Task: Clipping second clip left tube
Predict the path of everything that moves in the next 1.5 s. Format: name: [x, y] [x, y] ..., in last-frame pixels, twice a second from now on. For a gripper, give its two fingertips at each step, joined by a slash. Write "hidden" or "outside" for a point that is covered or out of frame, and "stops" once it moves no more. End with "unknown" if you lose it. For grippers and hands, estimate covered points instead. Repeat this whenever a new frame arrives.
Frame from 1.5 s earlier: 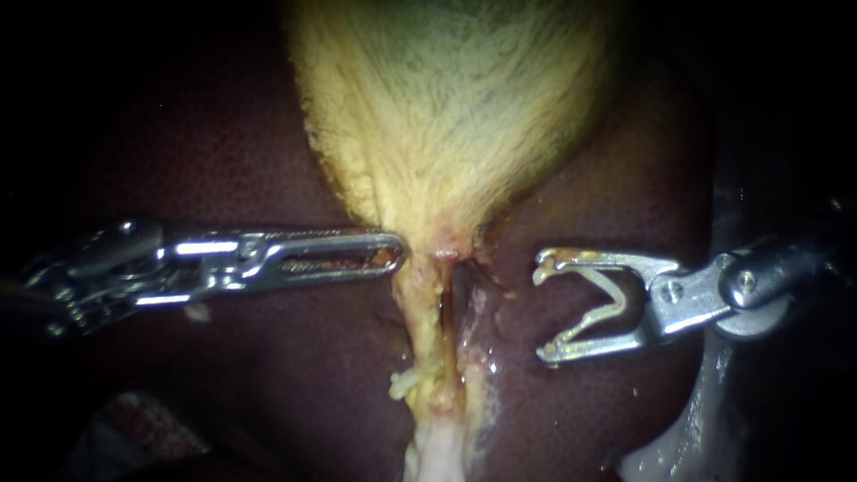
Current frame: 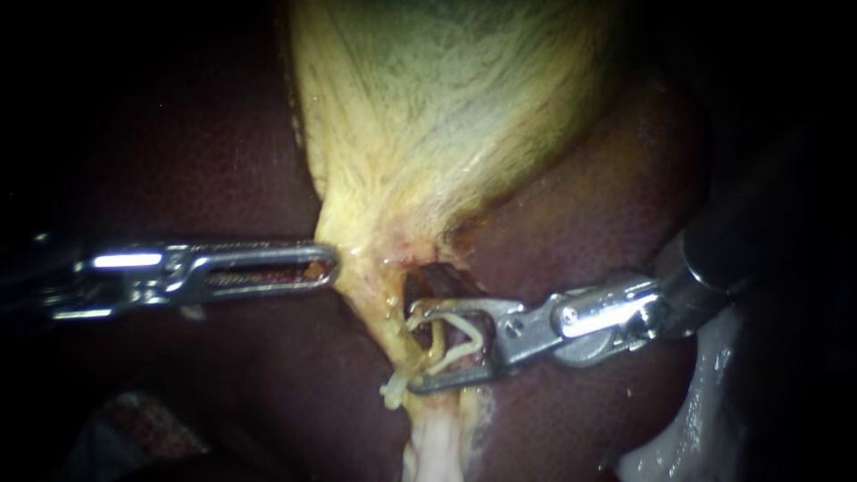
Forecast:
white surgical clip: [445, 344] [420, 357] [403, 374] [403, 372]
left gripper: [339, 261]/[336, 270] [348, 266]/[344, 276] [355, 266]/[351, 276] [358, 266]/[354, 276]
right gripper: [411, 309]/[408, 386] [399, 320]/[383, 394] [370, 345]/[368, 414] [367, 364]/[363, 382]

